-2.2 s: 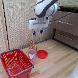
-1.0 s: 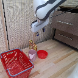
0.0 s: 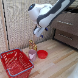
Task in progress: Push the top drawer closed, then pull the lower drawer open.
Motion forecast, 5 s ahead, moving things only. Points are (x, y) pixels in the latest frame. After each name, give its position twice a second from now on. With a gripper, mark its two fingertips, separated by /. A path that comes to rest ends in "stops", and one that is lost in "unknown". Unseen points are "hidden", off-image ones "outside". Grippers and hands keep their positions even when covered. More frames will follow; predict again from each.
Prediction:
brown drawer with metal handle: (66, 22) (66, 22) (66, 22) (66, 22) (66, 22) (66, 22) (66, 22) (66, 22) (66, 22) (66, 22) (68, 21)
gripper: (46, 31)/(42, 36) (48, 29)/(45, 36) (49, 27)/(47, 34) (51, 22)/(49, 30) (55, 19)/(53, 27) (58, 18)/(56, 26) (61, 18)/(58, 25) (64, 19)/(61, 26) (64, 18)/(62, 25) (65, 20)/(64, 23) (66, 20)/(66, 22)

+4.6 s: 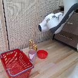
brown drawer with metal handle: (67, 22) (69, 20) (72, 19) stops
gripper: (64, 21)/(64, 23) (67, 20)/(67, 21) (71, 18)/(71, 19) (72, 18)/(72, 19) (68, 18)/(68, 21) (65, 20)/(64, 26) (63, 25)/(62, 31) (63, 32)/(61, 37) (63, 32)/(62, 38) (66, 33)/(64, 39) (67, 34)/(66, 39)

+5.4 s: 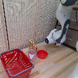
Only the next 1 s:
brown drawer with metal handle: (67, 37) (65, 38) (63, 39)
gripper: (66, 36)/(65, 38) (63, 37)/(63, 38) (60, 38)/(60, 39)

